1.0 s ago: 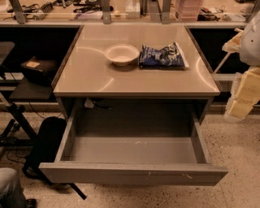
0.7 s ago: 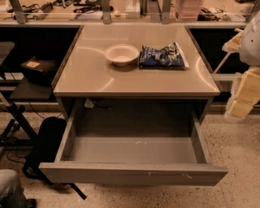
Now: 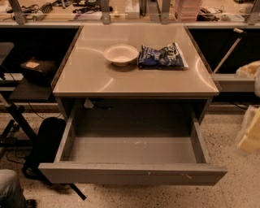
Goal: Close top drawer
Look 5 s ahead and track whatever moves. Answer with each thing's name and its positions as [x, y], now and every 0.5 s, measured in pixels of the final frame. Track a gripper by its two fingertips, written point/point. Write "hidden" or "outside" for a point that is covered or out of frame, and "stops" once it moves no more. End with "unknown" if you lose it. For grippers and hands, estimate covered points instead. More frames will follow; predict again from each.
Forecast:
gray top drawer: [134, 143] [134, 143] [134, 143] [134, 143] [134, 143] [134, 143] [134, 143] [134, 140] [134, 136] [134, 131] [135, 125]
robot gripper: [237, 72]/[240, 152] [236, 104]/[237, 187] [229, 128]/[228, 206] [227, 136]/[237, 206] [214, 151]/[230, 206] [194, 168]/[214, 206] [174, 186]/[199, 206] [169, 177]/[193, 206] [164, 167]/[188, 206] [167, 161]/[188, 206] [171, 155]/[189, 206]

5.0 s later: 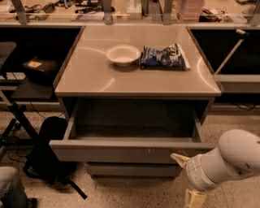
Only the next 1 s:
gray top drawer: [135, 125] [135, 118] [135, 110]
robot gripper: [171, 155]/[189, 206] [164, 147]/[179, 199] [154, 136]/[167, 181]

